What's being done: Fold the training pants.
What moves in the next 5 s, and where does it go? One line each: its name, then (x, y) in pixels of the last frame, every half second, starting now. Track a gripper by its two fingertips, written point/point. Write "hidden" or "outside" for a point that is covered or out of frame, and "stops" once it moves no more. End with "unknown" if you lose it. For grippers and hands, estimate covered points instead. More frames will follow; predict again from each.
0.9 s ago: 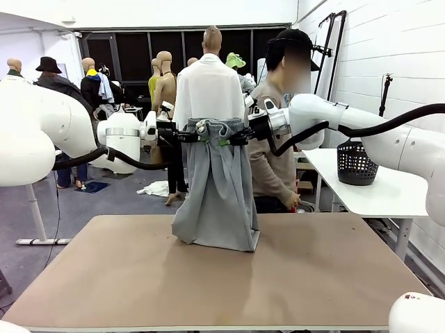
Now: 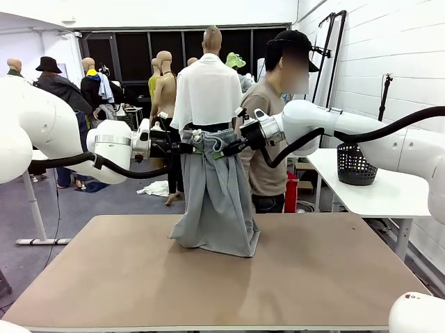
grey training pants: (216, 196) (216, 203) (217, 210) (218, 212) (218, 217) (218, 225) (219, 235) stops
robot's left gripper: (203, 151)/(203, 151) (205, 164)/(204, 164) (206, 180)/(206, 181) (207, 181)/(207, 182) (207, 188)/(207, 189) (209, 203)/(209, 204) (211, 220)/(210, 222) (211, 218)/(210, 219) stops
robot's right gripper: (217, 157)/(216, 157) (226, 168)/(225, 168) (228, 183)/(227, 183) (228, 184)/(227, 183) (229, 190)/(228, 189) (232, 207)/(231, 206) (234, 222)/(233, 221) (234, 220)/(233, 218) (230, 218)/(228, 217) stops

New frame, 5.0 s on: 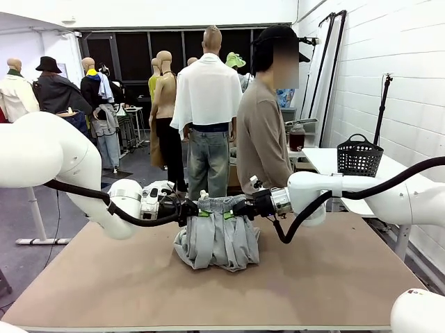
robot's left gripper: (209, 216)/(209, 217) (209, 217)/(208, 218) (212, 218)/(211, 220) (211, 220)/(211, 221) (211, 221)/(210, 223) (203, 214)/(200, 224) (197, 209)/(191, 226) (185, 205)/(178, 224) (183, 202)/(176, 221) stops
robot's right gripper: (228, 217)/(227, 215) (228, 218)/(226, 216) (231, 219)/(229, 217) (230, 221)/(229, 218) (230, 223)/(229, 221) (237, 226)/(232, 217) (247, 224)/(238, 211) (265, 216)/(254, 205) stops

